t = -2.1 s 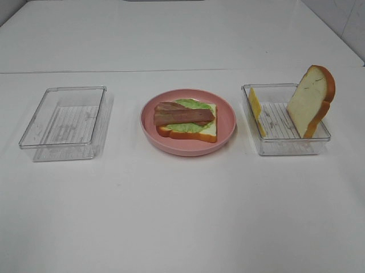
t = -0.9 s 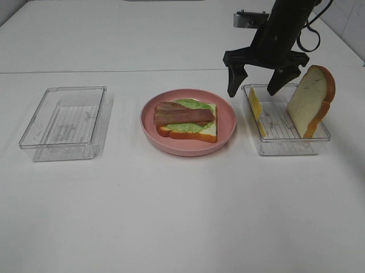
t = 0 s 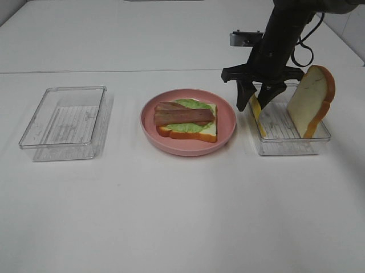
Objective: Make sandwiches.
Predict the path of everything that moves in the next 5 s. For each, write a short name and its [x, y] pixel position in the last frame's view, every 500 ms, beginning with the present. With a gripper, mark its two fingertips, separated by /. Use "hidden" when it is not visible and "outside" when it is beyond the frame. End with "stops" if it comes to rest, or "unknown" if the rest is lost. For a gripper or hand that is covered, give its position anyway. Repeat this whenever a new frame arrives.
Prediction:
yellow cheese slice: [257, 111] [257, 111] [259, 112] [238, 65] [193, 89] [172, 105] [176, 115] [180, 120] stops
black robot gripper: [240, 111]/[262, 109] [243, 110]/[261, 106] [253, 110]/[257, 107] [236, 63]/[240, 60] [191, 82]/[194, 84] [173, 99]/[176, 100] [183, 111]/[186, 113] [180, 107]/[201, 115] [184, 77]/[225, 85] [245, 19]/[297, 20] [273, 35]/[319, 36]

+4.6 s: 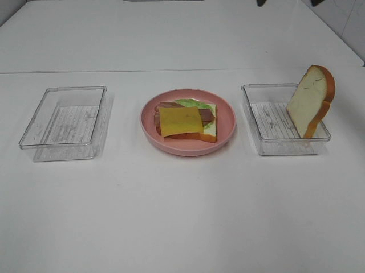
white bread slice: [311, 101] [312, 102] [312, 102] [311, 103] [312, 101] [314, 34] [232, 51] [178, 71] [174, 90] [178, 101] [183, 107]
black robot gripper: [259, 6]/[314, 6] [277, 42]/[321, 43] [295, 79]/[328, 81] [310, 108]/[327, 105] [311, 105]/[327, 102] [310, 36]/[326, 36] [228, 54]/[246, 58] [175, 74]/[193, 80] [171, 91]/[189, 98] [173, 97]/[197, 107] [182, 90]/[216, 107]

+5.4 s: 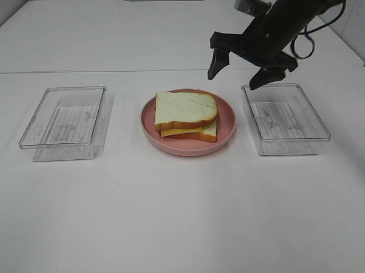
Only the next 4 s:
black robot gripper: [210, 79]/[252, 89] [306, 69]/[360, 67] [355, 88]/[364, 85] outside outside outside outside outside outside

